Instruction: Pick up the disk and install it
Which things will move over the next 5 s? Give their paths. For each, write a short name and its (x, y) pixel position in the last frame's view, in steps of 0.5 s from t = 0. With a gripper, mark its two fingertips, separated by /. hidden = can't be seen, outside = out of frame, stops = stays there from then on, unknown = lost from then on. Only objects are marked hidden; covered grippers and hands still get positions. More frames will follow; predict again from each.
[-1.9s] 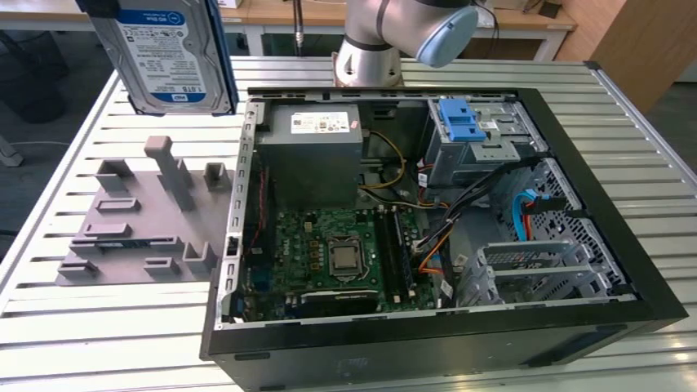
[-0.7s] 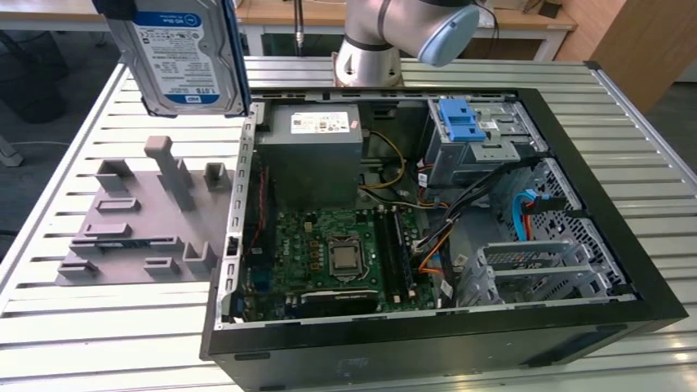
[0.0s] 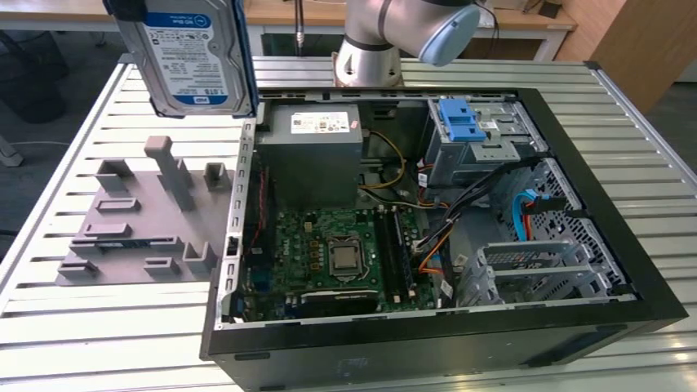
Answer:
hard disk in blue caddy: (187, 48) (191, 49) (196, 49) (201, 51) (206, 52) (211, 53) (218, 54) (228, 56) (239, 57) (253, 60) (268, 61)
gripper: (147, 5)/(138, 20) (152, 5)/(143, 20) (156, 5)/(147, 21) (161, 6)/(153, 22) (166, 8)/(159, 24) (172, 10)/(164, 26) (179, 12)/(171, 28) (189, 14)/(183, 30) (201, 16)/(195, 32) (213, 17)/(208, 34) (229, 19)/(224, 35)

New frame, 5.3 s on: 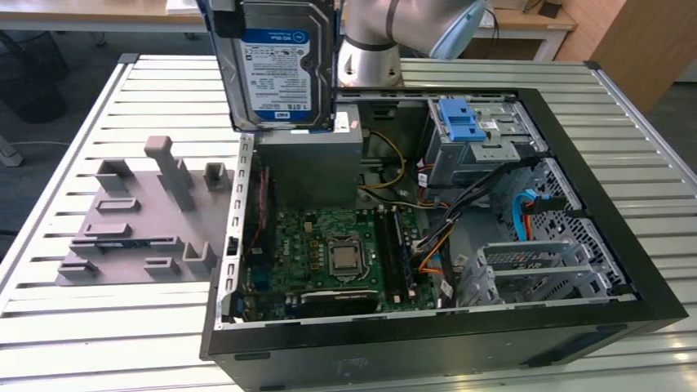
hard disk in blue caddy: (278, 62) (293, 63) (309, 65) (323, 66) (338, 68) (352, 70) (366, 72) (374, 73) (382, 74) (390, 76) (398, 77)
gripper: (238, 20)/(234, 36) (255, 21)/(252, 38) (274, 24)/(272, 40) (285, 27)/(284, 44) (296, 30)/(295, 47) (309, 33)/(309, 50) (326, 34)/(326, 52) (343, 32)/(344, 50) (356, 34)/(358, 52) (362, 40)/(365, 59) (363, 40)/(366, 59)

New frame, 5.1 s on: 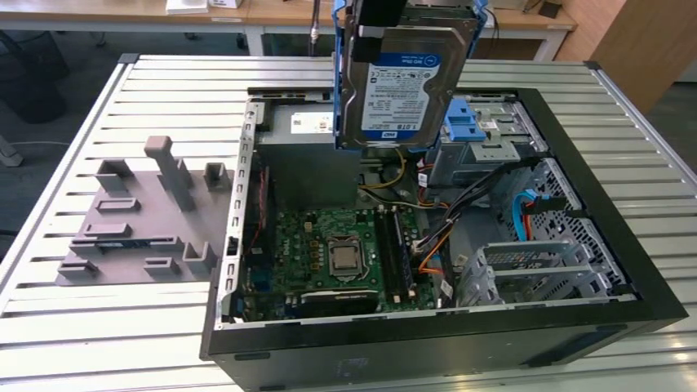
hard disk in blue caddy: (400, 77) (400, 77) (400, 79) (401, 81) (403, 84) (407, 92) (413, 100) (418, 109) (427, 114) (436, 121) (444, 129)
gripper: (363, 40)/(366, 59) (363, 40)/(366, 59) (363, 41)/(366, 60) (364, 43)/(366, 62) (364, 47)/(367, 66) (365, 53)/(368, 74) (368, 62)/(371, 84) (379, 70)/(383, 92) (390, 76)/(395, 98) (396, 85)/(401, 107) (399, 96)/(404, 120)

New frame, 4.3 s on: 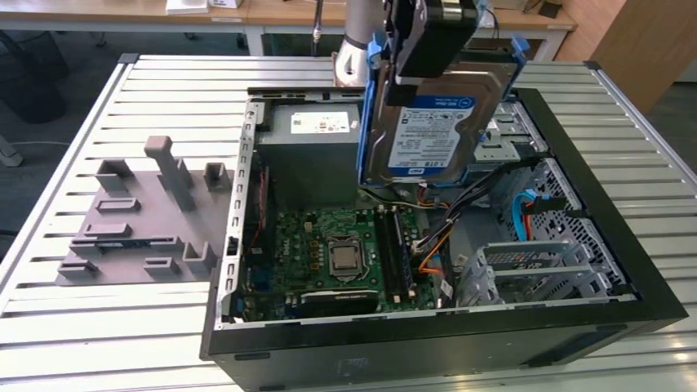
hard disk in blue caddy: (432, 118) (441, 126) (449, 134) (457, 142) (464, 152) (470, 161) (477, 171) (487, 175) (496, 179) (504, 183) (507, 185)
gripper: (395, 80)/(399, 102) (398, 92)/(403, 115) (403, 102)/(408, 126) (418, 107)/(424, 131) (430, 111)/(436, 136) (434, 122)/(441, 147) (438, 134)/(445, 161) (447, 140)/(456, 167) (460, 144)/(469, 171) (467, 149)/(476, 175) (469, 150)/(479, 176)

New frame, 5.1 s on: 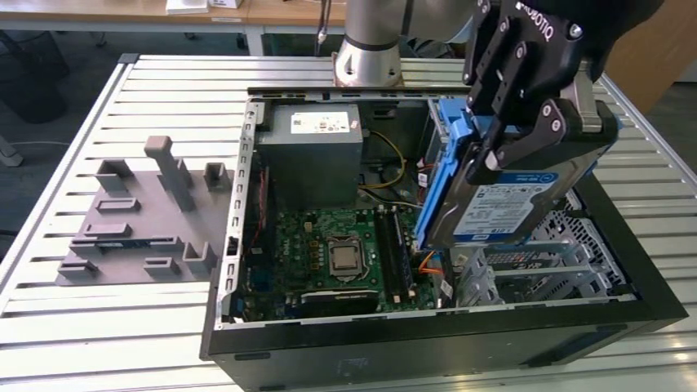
hard disk in blue caddy: (507, 185) (517, 187) (524, 191) (528, 199) (536, 201) (544, 201) (553, 201) (559, 201) stops
gripper: (470, 150)/(480, 177) (482, 152)/(493, 178) (489, 155)/(500, 181) (492, 163)/(503, 190) (500, 164)/(511, 191) (511, 165)/(523, 192) (522, 165)/(534, 192) (531, 165)/(544, 192) stops

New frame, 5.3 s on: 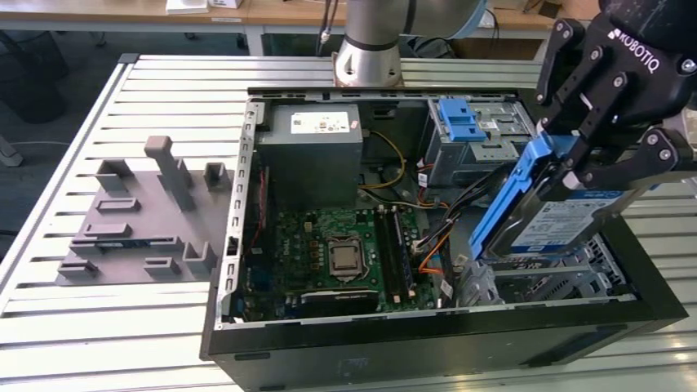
hard disk in blue caddy: (566, 203) (570, 204) (574, 206) (577, 208) (581, 209) (581, 213) (579, 216) (578, 220) stops
gripper: (537, 166)/(551, 193) (546, 167)/(560, 194) (554, 169)/(568, 195) (558, 170)/(572, 197) (557, 172)/(572, 199) (556, 175)/(570, 201) (556, 178)/(570, 205) (555, 182)/(570, 208) (554, 184)/(568, 211) stops

